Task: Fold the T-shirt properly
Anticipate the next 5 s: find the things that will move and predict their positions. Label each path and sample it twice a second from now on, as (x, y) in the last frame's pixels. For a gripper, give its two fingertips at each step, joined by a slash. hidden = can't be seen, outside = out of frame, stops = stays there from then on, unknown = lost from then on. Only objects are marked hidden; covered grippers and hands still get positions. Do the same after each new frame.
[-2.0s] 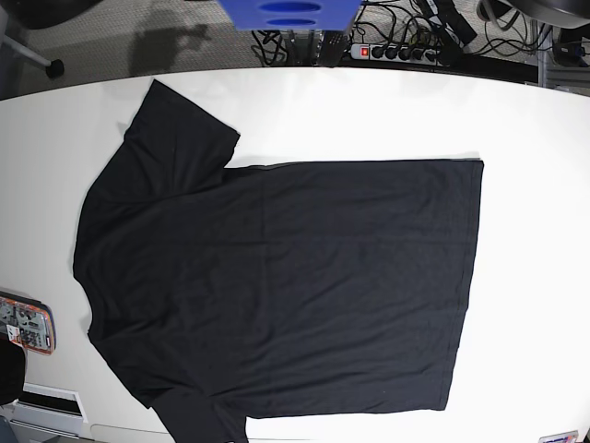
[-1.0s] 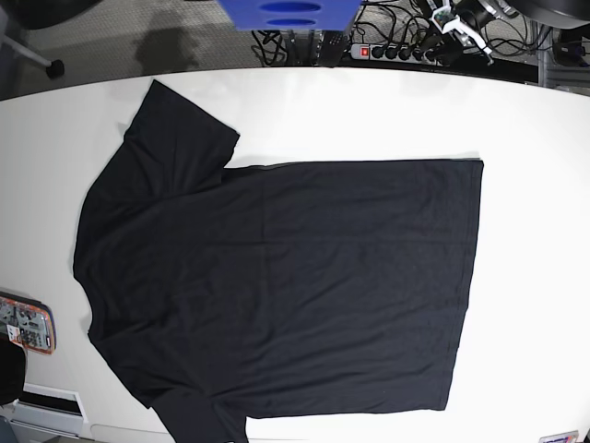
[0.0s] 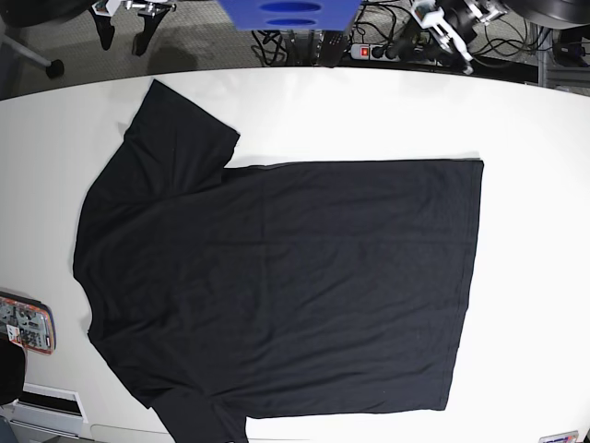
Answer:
robot's left gripper: (394, 58)/(388, 50) (373, 59)/(368, 50) (428, 111)/(420, 103) (465, 139)/(454, 133) (493, 152)/(481, 151) (493, 156)/(480, 156) (501, 195)/(491, 192) (494, 195)/(486, 191) (494, 196)/(486, 192) (495, 200)/(488, 196) (495, 204)/(488, 200)
robot's right gripper: (139, 50)/(111, 44) (140, 48)/(112, 42) (129, 52)/(101, 44) (108, 74)/(80, 65) (129, 123)/(92, 129) (127, 104)/(94, 122) (129, 77)/(100, 100) (168, 82)/(142, 107) (179, 104)/(154, 129) (160, 112)/(141, 139) (145, 116)/(144, 116)

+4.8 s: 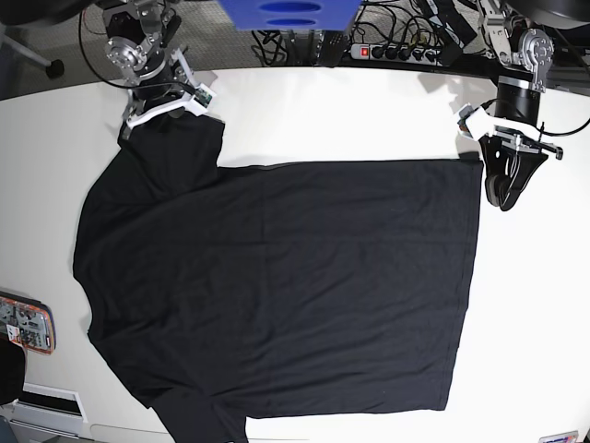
robot's left gripper: (495, 204)/(488, 201) (495, 204)/(487, 200) (495, 204)/(488, 200) (495, 205)/(488, 201) (495, 204)/(488, 200) (496, 204)/(489, 200) (487, 155)/(480, 148) (488, 161)/(477, 142) (463, 186)/(454, 167) (459, 172)/(459, 171) (460, 194)/(459, 193)
robot's right gripper: (152, 113)/(141, 128) (145, 115)/(144, 116) (148, 107)/(139, 120) (149, 91)/(138, 107) (153, 131)/(143, 147) (143, 134)/(143, 135) (149, 133)/(148, 134) (150, 119)/(149, 121) stops

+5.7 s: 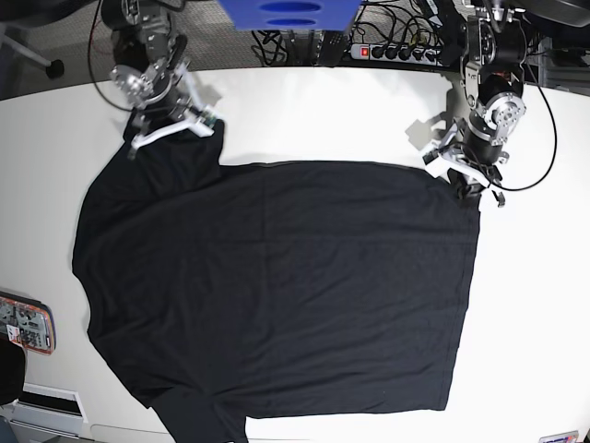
black T-shirt: (263, 281) (264, 291) (264, 311) (265, 318) (265, 319) (265, 319) (265, 319) (265, 327) (265, 330) stops
robot's left gripper: (457, 203)/(457, 202) (456, 235)/(455, 234) (459, 284)/(459, 283) (458, 294)/(457, 293) (454, 303)/(453, 302) (454, 302)/(454, 301) (455, 303)/(454, 302) (485, 312)/(484, 311) (467, 296)/(466, 296) (467, 296)/(466, 295) (461, 305)/(460, 304)
robot's right gripper: (147, 139)/(146, 140) (126, 187)/(125, 188) (113, 254)/(112, 256) (114, 281)/(113, 282) (124, 273)/(123, 274) (133, 286)/(132, 288) (147, 305)/(147, 306) (148, 306)/(147, 308) (125, 316)/(124, 317) (125, 322)/(124, 323) (127, 333)/(126, 334)

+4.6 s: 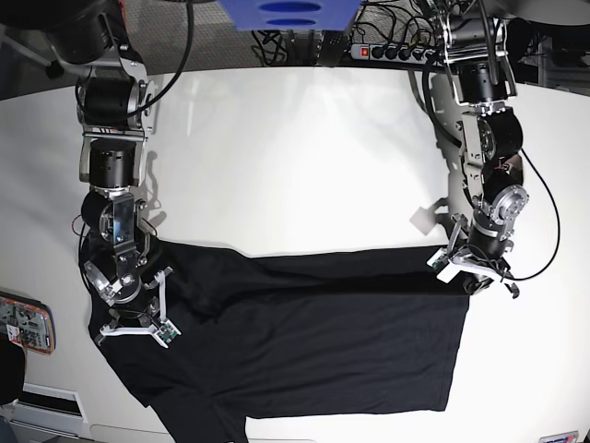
black T-shirt: (265, 331) (267, 334) (267, 334) (267, 334) (267, 334) (267, 334) (268, 334) (269, 330) (270, 325) stops
robot's left gripper: (467, 298)/(467, 297) (458, 302)/(458, 301) (459, 301)/(458, 301) (460, 311)/(459, 310) (472, 348)/(453, 318) (461, 350)/(410, 332) (459, 304)/(410, 300) (456, 285)/(408, 282) (467, 266)/(420, 262) (475, 247)/(427, 241) (490, 282)/(437, 274)
robot's right gripper: (127, 326)/(126, 327) (130, 323)/(129, 324) (136, 328)/(117, 344) (111, 350)/(86, 362) (111, 346)/(86, 358) (143, 333)/(114, 336) (155, 303)/(127, 305) (159, 271)/(132, 273) (159, 249)/(132, 252) (156, 234)/(129, 237) (133, 227)/(105, 230)

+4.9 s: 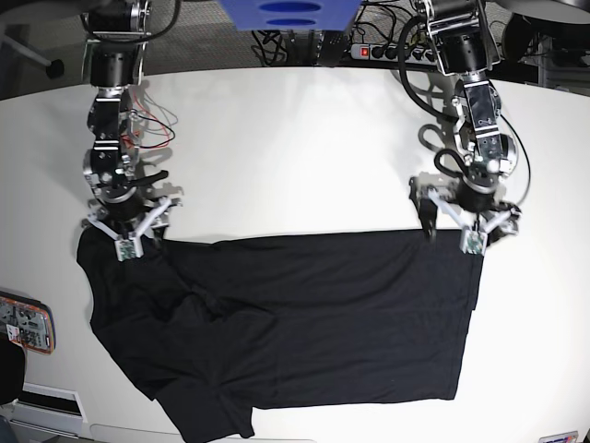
black T-shirt: (272, 321) (272, 321) (272, 321) (272, 321) (272, 321) (272, 321) (272, 321) (272, 321) (271, 316) (270, 307) (268, 286)
robot's left gripper: (482, 256)/(432, 248) (499, 306)/(446, 300) (467, 287)/(419, 276) (472, 295)/(424, 285) (469, 293)/(421, 283) (459, 304)/(410, 297) (448, 282)/(403, 276) (447, 275)/(402, 269) (449, 265)/(403, 259) (447, 248)/(400, 242) (446, 219)/(397, 211)
robot's right gripper: (146, 230)/(118, 234) (126, 271)/(97, 274) (123, 309)/(94, 310) (135, 255)/(108, 256) (135, 258)/(108, 260) (150, 271)/(122, 272) (168, 276)/(141, 276) (170, 267)/(145, 265) (166, 255)/(140, 254) (165, 238)/(139, 237) (156, 220)/(129, 220)

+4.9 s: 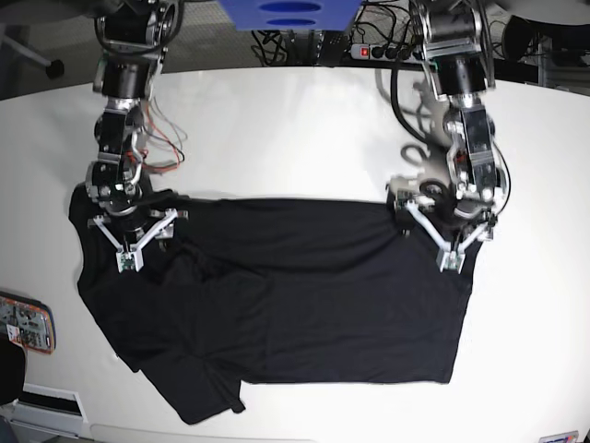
black T-shirt: (267, 293) (271, 258) (274, 230) (273, 211) (270, 199) (271, 189) (273, 182) (273, 177) stops
robot's left gripper: (447, 231)/(399, 225) (450, 182)/(400, 172) (467, 134)/(417, 130) (467, 114)/(417, 110) (464, 104)/(415, 101) (465, 97)/(416, 92) (467, 86)/(416, 80) (478, 82)/(426, 77) (497, 110)/(447, 112) (506, 139)/(455, 141) (507, 181)/(456, 186)
robot's right gripper: (157, 221)/(130, 221) (153, 198)/(126, 199) (153, 168)/(125, 170) (148, 140)/(119, 143) (145, 124)/(117, 127) (145, 117)/(117, 120) (146, 117)/(117, 120) (151, 112)/(121, 116) (155, 110)/(125, 114) (152, 137)/(121, 142) (125, 188)/(94, 188)

